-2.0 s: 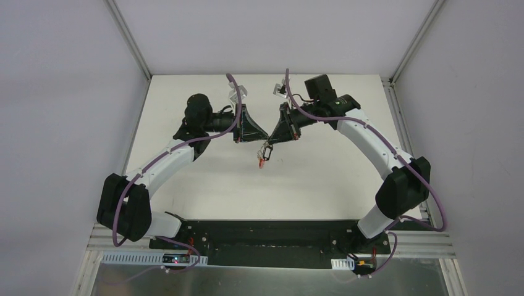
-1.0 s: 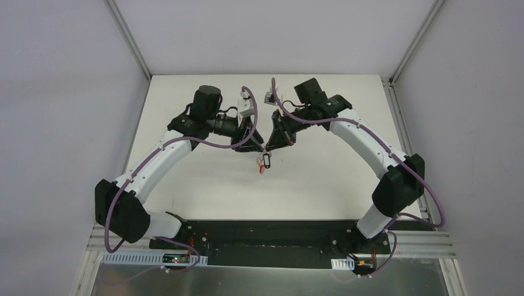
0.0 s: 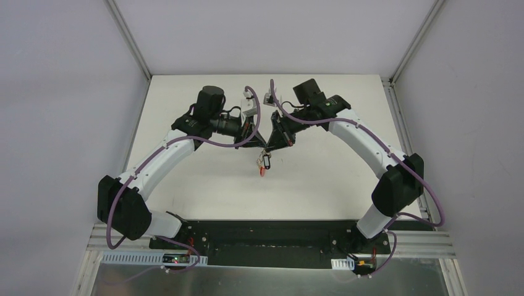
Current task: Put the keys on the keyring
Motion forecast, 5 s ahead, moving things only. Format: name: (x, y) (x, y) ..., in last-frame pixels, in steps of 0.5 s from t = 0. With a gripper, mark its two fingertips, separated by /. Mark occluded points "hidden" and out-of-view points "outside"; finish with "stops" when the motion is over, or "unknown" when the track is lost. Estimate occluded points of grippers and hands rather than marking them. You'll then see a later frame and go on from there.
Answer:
metal keyring holder with red handle: (262, 163) (257, 160) (256, 153) (263, 150) (266, 154) (265, 152) (266, 155) (266, 158) (264, 162) stops
key with black tag: (267, 160) (266, 157) (268, 149) (271, 144) (272, 146) (272, 146) (271, 151) (270, 155) stops
robot's right gripper: (266, 150)/(266, 150) (268, 151)/(268, 149) (267, 150)/(267, 149) (272, 143)/(273, 140) (271, 142)/(272, 139) (269, 143)/(269, 142) (269, 142)/(269, 142) (269, 149)/(269, 149) stops

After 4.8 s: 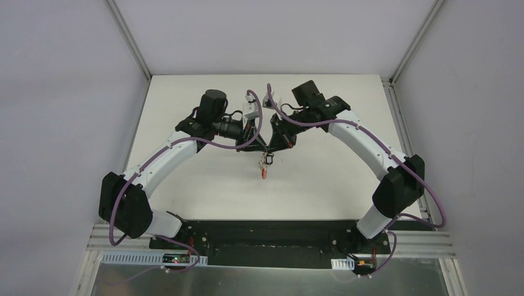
metal keyring holder with red handle: (264, 165) (264, 164) (264, 163) (265, 153) (262, 149) (264, 150) (269, 153) (265, 150) (266, 150) (265, 157) (265, 162)
key with black tag: (269, 158) (269, 158) (269, 158) (269, 149) (270, 144) (272, 144) (273, 144) (270, 146) (271, 147) (271, 153) (270, 156)
robot's left gripper: (269, 146)/(269, 148) (268, 146)/(268, 147) (268, 146)/(268, 147) (268, 136)/(269, 137) (270, 132)/(270, 133) (271, 133)/(271, 133) (272, 132)/(272, 132) (272, 132)/(272, 132) (272, 132)/(272, 132) (270, 131)/(270, 135) (267, 141)/(268, 146)
robot's right gripper: (268, 151)/(268, 151) (268, 151)/(268, 151) (268, 151)/(268, 151) (269, 149)/(270, 148) (268, 149)/(269, 148) (276, 141)/(277, 137) (275, 139)/(275, 136) (271, 140)/(272, 138) (271, 139)/(271, 139) (270, 145)/(270, 145) (269, 150)/(269, 150)

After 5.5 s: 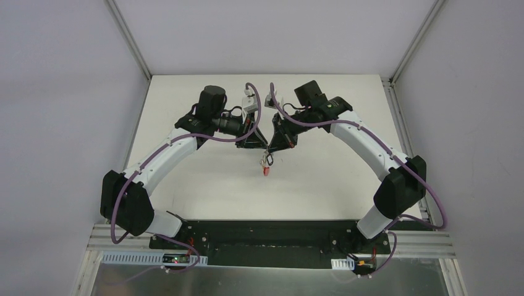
metal keyring holder with red handle: (266, 163) (265, 164) (265, 164) (268, 158) (268, 153) (267, 151) (268, 150) (269, 151) (267, 151) (266, 153) (267, 159)
key with black tag: (269, 158) (270, 159) (272, 159) (272, 152) (272, 148) (271, 145) (272, 145) (271, 145) (271, 146) (273, 148) (268, 154)
robot's left gripper: (269, 142)/(269, 145) (269, 144)/(269, 145) (270, 144)/(270, 145) (271, 138)/(271, 139) (272, 133)/(272, 134) (271, 130)/(271, 130) (270, 129)/(270, 130) (270, 131)/(270, 131) (271, 130)/(271, 130) (271, 129)/(271, 130) (267, 132)/(268, 137)
robot's right gripper: (269, 151)/(269, 151) (269, 151)/(269, 151) (270, 151)/(270, 151) (274, 145)/(275, 143) (274, 146)/(274, 144) (272, 147)/(272, 146) (275, 143)/(276, 142) (274, 138)/(275, 134) (273, 138)/(273, 135) (271, 138)/(271, 138) (271, 145)/(271, 145)

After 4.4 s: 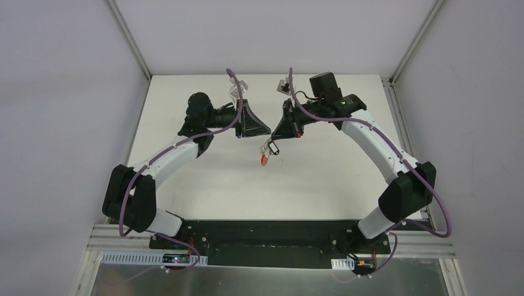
robot's left gripper: (271, 129)/(271, 130) (268, 133)/(268, 136) (268, 140)/(269, 146) (269, 142)/(269, 144) (270, 144)/(270, 144) (270, 136)/(270, 136) (272, 131)/(272, 132) stops
robot's right gripper: (271, 138)/(271, 138) (271, 145)/(271, 145) (269, 149)/(269, 149) (269, 149)/(269, 149) (269, 149)/(269, 149) (272, 147)/(273, 144) (272, 147)/(272, 145) (270, 146)/(270, 146) (276, 141)/(277, 139) (276, 137)/(277, 133) (273, 134)/(274, 132)

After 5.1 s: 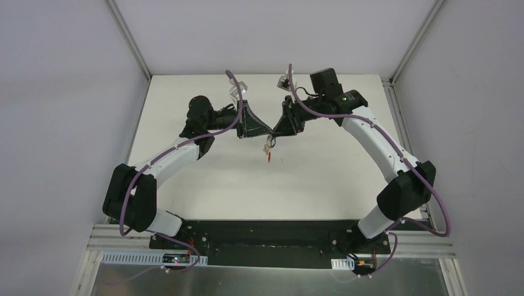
metal keyring holder with red handle: (269, 148) (269, 148) (270, 152) (270, 154) (268, 159) (265, 161) (265, 161) (265, 162) (268, 154) (268, 147) (270, 145)
key with black tag: (273, 141) (273, 141) (273, 144) (272, 147) (271, 153) (270, 154) (270, 155) (270, 155) (273, 149) (274, 144) (274, 142)
robot's left gripper: (272, 129)/(272, 129) (272, 129)/(272, 130) (270, 132)/(271, 134) (266, 132)/(267, 140) (267, 136)/(268, 144) (271, 143)/(271, 146) (270, 143)/(271, 145) (271, 144)/(271, 144) (271, 135)/(272, 136) (273, 129)/(273, 130) (274, 126)/(274, 126)
robot's right gripper: (272, 135)/(273, 133) (272, 135)/(272, 135) (272, 138)/(272, 138) (271, 143)/(271, 143) (270, 147)/(270, 147) (270, 148)/(270, 148) (270, 149)/(270, 149) (270, 149)/(270, 149) stops

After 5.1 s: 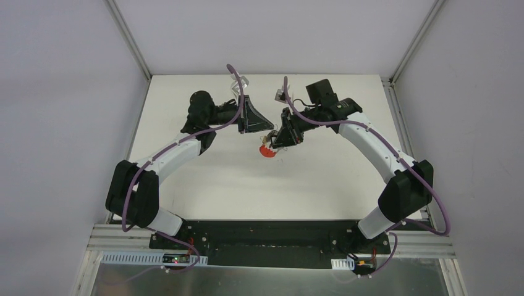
robot's left gripper: (274, 124)/(274, 125) (274, 125)/(274, 126) (273, 126)/(273, 126) (271, 127)/(271, 128) (270, 131)/(270, 131) (272, 134)/(272, 134) (271, 137)/(271, 138) (263, 130)/(267, 143) (257, 128)/(263, 145) (259, 136)/(264, 148) (264, 141)/(267, 147)

